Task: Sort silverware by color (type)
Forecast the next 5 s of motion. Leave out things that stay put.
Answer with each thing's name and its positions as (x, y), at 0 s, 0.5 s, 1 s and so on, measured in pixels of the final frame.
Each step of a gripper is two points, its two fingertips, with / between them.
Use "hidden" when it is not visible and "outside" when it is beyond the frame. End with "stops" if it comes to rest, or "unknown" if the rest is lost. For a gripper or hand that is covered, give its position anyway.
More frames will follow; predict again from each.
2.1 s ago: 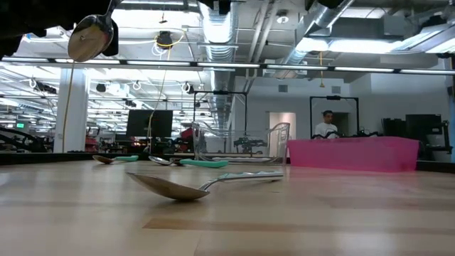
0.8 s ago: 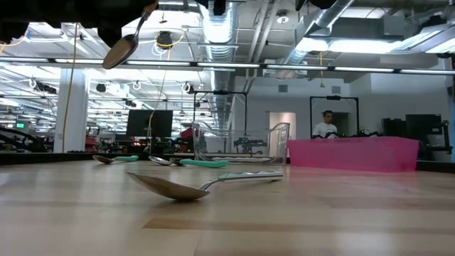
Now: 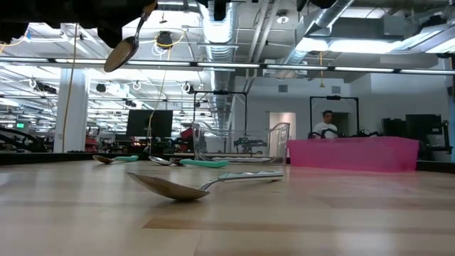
orange-handled spoon: (137, 32) (169, 37) hidden hidden hidden hidden hidden hidden hidden hidden hidden
robot's left gripper: (155, 3)/(154, 1) (156, 14)/outside (155, 26)/(149, 7) (154, 39)/(148, 21) (153, 42)/(148, 25) (154, 46)/(151, 30) stops

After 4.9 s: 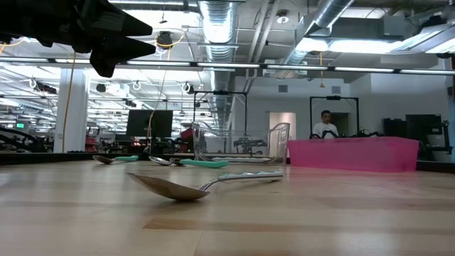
robot's left gripper: (154, 48)/(151, 32) (154, 48)/(151, 32) (154, 48)/(151, 32) (154, 48)/(151, 32) (154, 47)/(151, 31) (155, 49)/(153, 28) (155, 65)/(163, 59) (127, 108)/(137, 109) (125, 124)/(135, 123) (119, 130)/(130, 130) (114, 154)/(126, 155)
robot's right gripper: outside outside outside outside outside outside (412, 68)/(377, 76) (373, 73)/(347, 80) (373, 65)/(346, 74) (364, 64)/(340, 73) (357, 62)/(333, 71)

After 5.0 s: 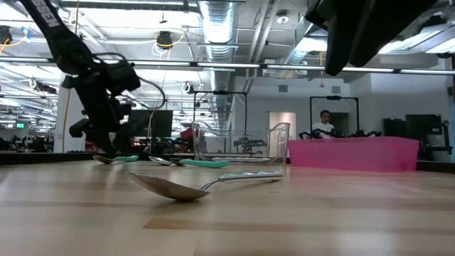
green-handled spoon: (116, 159) (116, 159) (116, 159) (137, 116) (127, 75) (116, 34) (101, 9) (100, 4) (115, 3) (128, 4) (131, 6)
robot's left gripper: (114, 154)/(126, 155) (116, 162)/(122, 163) (121, 163)/(122, 163) (143, 121)/(144, 121) (140, 80)/(141, 79) (137, 25)/(136, 23) outside outside outside outside outside
robot's right gripper: (357, 62)/(333, 71) (356, 62)/(333, 71) (356, 61)/(333, 70) (348, 46)/(325, 57) (315, 56)/(297, 65) (235, 33)/(229, 35) outside outside outside outside outside

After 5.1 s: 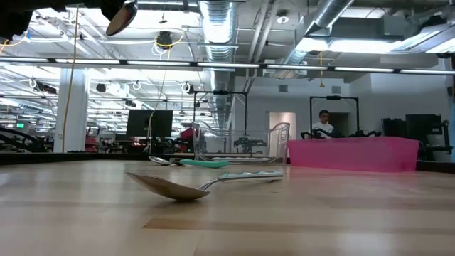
green-handled spoon: (131, 6) (131, 7) (131, 9) hidden hidden hidden (327, 79) (340, 114) (343, 133) (341, 144) hidden
robot's left gripper: outside outside outside outside outside outside outside (155, 3)/outside (152, 13)/(148, 1) (153, 15)/(151, 5) (153, 15)/(151, 6)
robot's right gripper: outside outside outside outside outside (280, 14)/(282, 16) (313, 71)/(315, 72) (326, 110)/(329, 109) (330, 131)/(333, 131) (336, 141)/(339, 142) (329, 152)/(332, 152)

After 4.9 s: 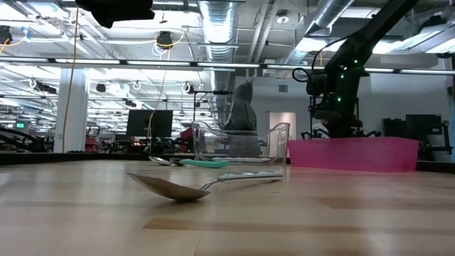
silver spoon with mint-patterned handle: (203, 185) (203, 185) (203, 185) (203, 185) (203, 185) (203, 185) (203, 185) (203, 185) (199, 184) (194, 182) (184, 165)
robot's left gripper: (153, 15)/(151, 6) (153, 15)/(151, 6) (152, 17)/(150, 8) (147, 35)/(146, 28) (160, 65)/(160, 63) (204, 80)/(199, 71) (226, 121)/(229, 116) (254, 131)/(268, 128) (236, 165)/(252, 169) (231, 187)/(243, 194) (239, 184)/(240, 185)
robot's right gripper: (332, 152)/(335, 152) (323, 150)/(327, 150) (321, 149)/(326, 150) (314, 135)/(318, 136) (301, 68)/(304, 72) (323, 18)/(323, 27) (340, 27)/(338, 35) (344, 40)/(342, 46) (355, 31)/(351, 38) (354, 30)/(351, 37) (355, 53)/(352, 57)

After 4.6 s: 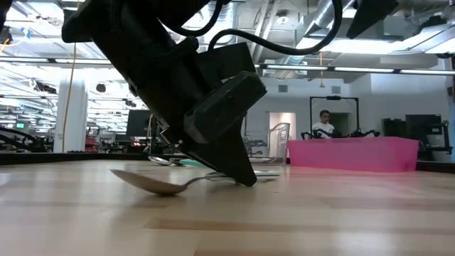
silver spoon with mint-patterned handle: (193, 181) (181, 161) (170, 140) (160, 109) (152, 41) (126, 8) (108, 1) (105, 1) (101, 1) (102, 1) (111, 5)
robot's left gripper: (231, 188)/(240, 193) (239, 182)/(240, 183) (212, 178)/(213, 178) (201, 89)/(201, 87) outside outside outside outside outside outside outside
robot's right gripper: (354, 31)/(351, 37) (358, 60)/(355, 63) (360, 69)/(357, 72) (306, 8)/(304, 14) outside (298, 6)/(293, 12) outside outside outside outside outside

